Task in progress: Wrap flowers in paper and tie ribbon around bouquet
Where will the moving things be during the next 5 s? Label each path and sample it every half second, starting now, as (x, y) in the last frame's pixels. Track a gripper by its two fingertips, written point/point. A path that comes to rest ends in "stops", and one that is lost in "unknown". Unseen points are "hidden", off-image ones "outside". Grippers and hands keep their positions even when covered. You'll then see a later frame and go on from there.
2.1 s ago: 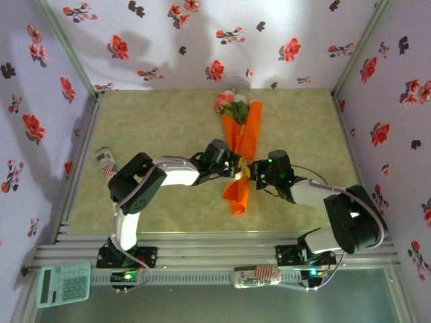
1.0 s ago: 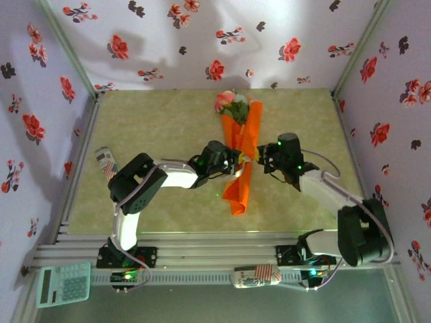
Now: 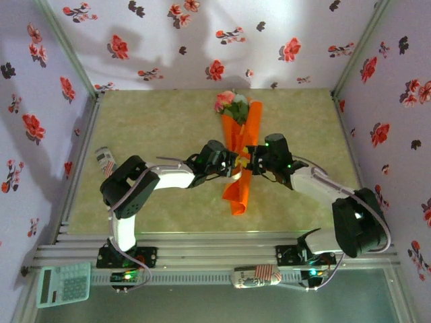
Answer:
robot's left gripper: (239, 157)/(239, 157) (239, 156)/(239, 156) (240, 156)/(240, 156) (241, 154)/(241, 154) (242, 153)/(242, 153) (246, 152)/(246, 152) stops
robot's right gripper: (245, 151)/(244, 160) (245, 156)/(244, 165) (243, 157)/(242, 163) (246, 160)/(244, 166) (245, 164)/(245, 166) (246, 163)/(245, 166) (257, 159)/(256, 164) (253, 146)/(252, 151) (250, 149)/(249, 155) (250, 152)/(250, 159) (249, 153)/(248, 159)

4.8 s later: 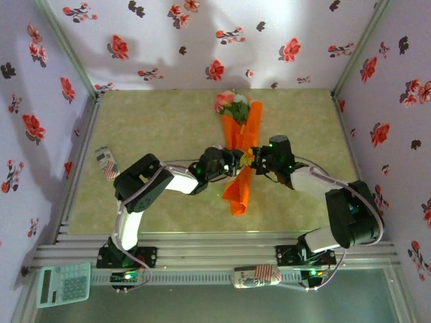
cream ribbon: (236, 166) (235, 166) (235, 167) (234, 167) (233, 166) (231, 166) (228, 166) stops
robot's left gripper: (246, 155)/(246, 154) (246, 155)/(246, 152) (246, 156)/(246, 151) (246, 159)/(246, 152) (240, 164)/(241, 154) (211, 165)/(214, 154) (206, 160)/(210, 148) (212, 161)/(218, 151) (213, 161)/(217, 156) (214, 156)/(214, 156) (210, 157)/(210, 157)
robot's right gripper: (249, 152)/(249, 158) (248, 153)/(248, 159) (248, 155)/(247, 159) (249, 158)/(249, 159) (251, 160)/(251, 160) (253, 160)/(253, 160) (254, 160)/(254, 160) (254, 160)/(254, 160) (254, 160)/(254, 160) (256, 157)/(256, 158) (262, 158)/(262, 158)

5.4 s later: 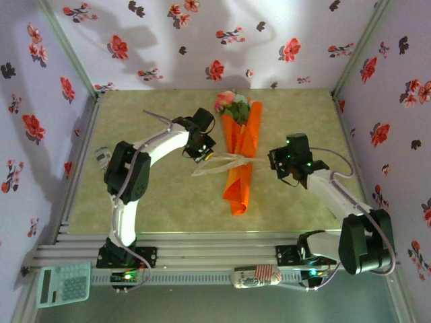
cream ribbon: (230, 163) (234, 163) (237, 163) (240, 164) (240, 164) (239, 167) (237, 168) (234, 169) stops
robot's left gripper: (208, 156)/(208, 156) (207, 156)/(207, 156) (206, 156)/(206, 156) (206, 157)/(206, 157) (203, 159)/(203, 159) (197, 159)/(197, 159) (191, 161)/(191, 161) (186, 162)/(191, 158) (195, 172)/(203, 160) (207, 174)/(210, 160) (208, 166)/(208, 165)
robot's right gripper: (270, 158)/(270, 159) (281, 159)/(281, 159) (287, 163)/(287, 163) (293, 163)/(293, 164) (297, 164)/(297, 165) (299, 167)/(299, 167) (303, 168)/(303, 168) (301, 167)/(303, 173) (271, 165)/(272, 179) (257, 161)/(255, 175) (254, 165)/(254, 166)

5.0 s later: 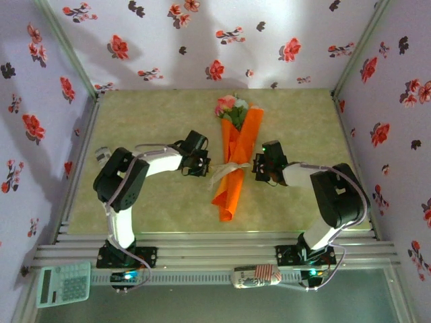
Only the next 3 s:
robot's left gripper: (208, 166)/(209, 165) (204, 160)/(204, 160) (201, 163)/(205, 149) (171, 140)/(188, 122) (107, 181)/(134, 175) (113, 163)/(137, 158) (113, 156)/(136, 151)
robot's right gripper: (254, 165)/(254, 166) (257, 162)/(257, 163) (262, 156)/(263, 166) (296, 134)/(311, 155) (308, 176)/(332, 187) (299, 161)/(322, 169) (297, 152)/(319, 159)

